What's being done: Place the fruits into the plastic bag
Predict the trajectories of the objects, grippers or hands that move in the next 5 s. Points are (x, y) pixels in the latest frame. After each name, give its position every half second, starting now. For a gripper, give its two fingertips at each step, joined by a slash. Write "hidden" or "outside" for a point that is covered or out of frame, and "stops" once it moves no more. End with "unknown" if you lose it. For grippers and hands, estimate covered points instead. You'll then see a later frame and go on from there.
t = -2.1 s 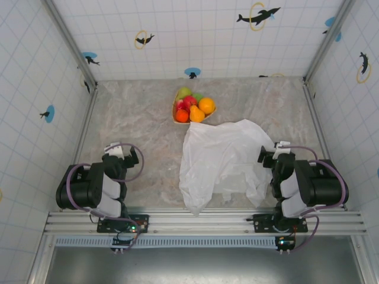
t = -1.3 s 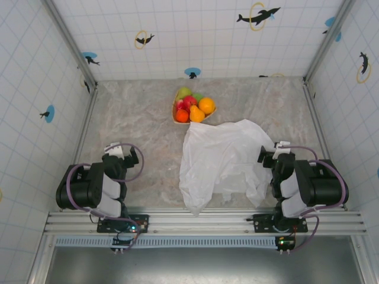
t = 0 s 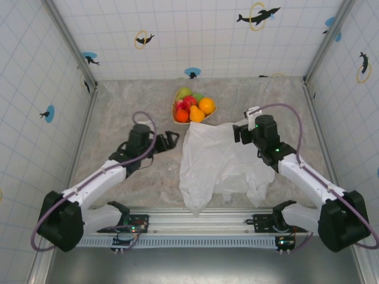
white plastic bag: (225, 160) (225, 160) (236, 160) (267, 144) (261, 151) (261, 151) (259, 150) (251, 149) (249, 149) stops
robot's left gripper: (162, 140)/(177, 135) (175, 161)/(194, 161) (166, 159)/(186, 158) (170, 151)/(190, 150) (168, 152)/(187, 150) (167, 150)/(187, 149) (167, 150)/(187, 149) (183, 141)/(201, 151) (195, 125)/(209, 136) (217, 130)/(217, 130) (218, 132)/(218, 132)
robot's right gripper: (234, 125)/(256, 119) (226, 135)/(242, 122) (240, 129)/(240, 129) (292, 126)/(292, 126) (265, 120)/(284, 122) (240, 164)/(256, 157) (250, 156)/(250, 155) (248, 138)/(248, 138) (247, 141)/(247, 141) (239, 143)/(251, 139) (236, 155)/(252, 148)

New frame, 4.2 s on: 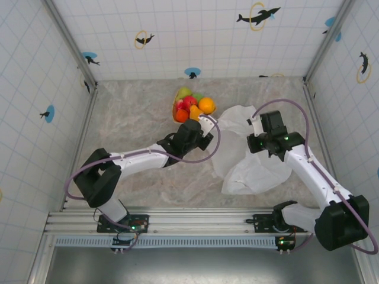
white plastic bag: (250, 150) (249, 148) (249, 146) (246, 146) (239, 149) (237, 150) (245, 147) (251, 147) stops
robot's left gripper: (210, 128)/(211, 128) (220, 129)/(220, 129) (216, 131)/(217, 131) (192, 119)/(210, 121) (186, 145)/(202, 146) (196, 147)/(208, 147) (212, 137)/(212, 137) (210, 139)/(216, 139) (198, 139)/(209, 140) (172, 119)/(186, 118) (156, 108)/(170, 103)
robot's right gripper: (248, 141)/(251, 140) (233, 152)/(248, 145) (247, 144)/(251, 142) (252, 127)/(252, 127) (251, 128)/(251, 128) (247, 129)/(247, 129) (257, 122)/(260, 121) (264, 121)/(265, 121) (257, 130)/(257, 130) (255, 126)/(255, 126) (254, 127)/(254, 127)

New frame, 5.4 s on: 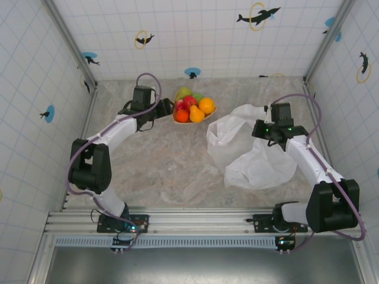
white plastic bag: (251, 148) (251, 148) (251, 148) (251, 148) (252, 149) (252, 150) (252, 150) (252, 150) (251, 150) (247, 148) (243, 151)
yellow pear: (197, 115) (197, 115) (197, 115) (197, 115) (197, 115) (197, 115) hidden (196, 123) (207, 158) (225, 153) (232, 146)
robot's left gripper: (161, 110)/(174, 106) (170, 111)/(184, 108) (184, 110)/(198, 110) (188, 111)/(202, 111) (190, 113)/(204, 114) (190, 115)/(204, 117) (191, 116)/(203, 117) (189, 120)/(200, 121) (200, 162)/(208, 170) (222, 152)/(229, 161) (228, 142)/(237, 149)
robot's right gripper: (255, 129)/(255, 129) (255, 128)/(255, 128) (255, 128)/(255, 129) (254, 129)/(254, 129) (255, 129)/(255, 129) (255, 131)/(255, 131) (255, 131)/(255, 131) (254, 131)/(254, 131) (251, 132)/(251, 132) (246, 128)/(246, 128) (242, 135)/(242, 135)

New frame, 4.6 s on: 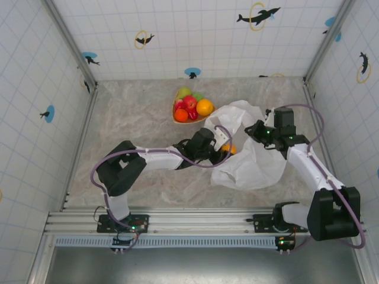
white plastic bag: (246, 148) (242, 152) (243, 152) (246, 154) (248, 155) (249, 155) (248, 154) (244, 148) (240, 143) (243, 147) (238, 149)
yellow pear: (229, 150) (233, 145) (233, 144) (238, 146) (239, 147) (240, 147) (240, 147) (240, 144) (240, 142) (252, 139) (253, 139)
robot's left gripper: (224, 147)/(232, 156) (229, 143)/(239, 150) (227, 140)/(240, 149) (211, 145)/(223, 155) (197, 151)/(210, 154) (206, 154)/(214, 155) (216, 157)/(216, 157) (220, 145)/(220, 145) (218, 142)/(218, 142) (212, 148)/(212, 148) (188, 133)/(200, 134)
robot's right gripper: (245, 130)/(245, 130) (241, 137)/(241, 137) (244, 135)/(244, 136) (246, 140)/(246, 140) (246, 141)/(246, 141) (246, 141)/(246, 141) (246, 141)/(246, 141) (247, 133)/(247, 133) (256, 120)/(256, 120) (255, 128)/(255, 128) (255, 128)/(255, 128)

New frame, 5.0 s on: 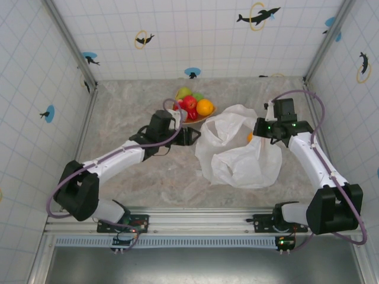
red apple: (189, 103) (189, 103) (189, 103) (189, 103) (189, 103) hidden hidden hidden (207, 157) (221, 151) (236, 144)
robot's left gripper: (189, 134)/(200, 135) (172, 106)/(188, 106) (178, 99)/(194, 102) (183, 96)/(198, 100) (184, 99)/(198, 102) (186, 100)/(196, 102) (182, 101)/(193, 103) (189, 150)/(198, 155) (207, 153)/(216, 157) (224, 139)/(233, 142) (229, 138)/(241, 143)
robot's right gripper: (255, 128)/(255, 128) (254, 127)/(254, 127) (254, 127)/(254, 127) (254, 127)/(254, 127) (254, 127)/(254, 127) (254, 127)/(254, 127) (253, 128)/(253, 128) (251, 125)/(251, 125) (248, 124)/(248, 124) (239, 132)/(239, 132) (243, 133)/(243, 133)

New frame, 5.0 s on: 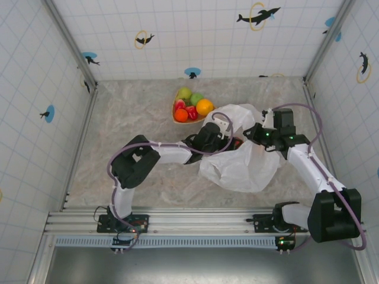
small orange tangerine: (181, 115) (181, 115) (181, 115) (181, 115) (181, 115) (181, 115) hidden hidden hidden (220, 148) (227, 140)
robot's left gripper: (229, 138)/(241, 143) (216, 132)/(228, 139) (185, 122)/(198, 128) (169, 107)/(186, 110) (174, 109)/(190, 112) (176, 113)/(190, 118) (176, 114)/(188, 117) (175, 111)/(186, 114) (176, 135)/(186, 138) (210, 149)/(218, 154) (222, 136)/(231, 138)

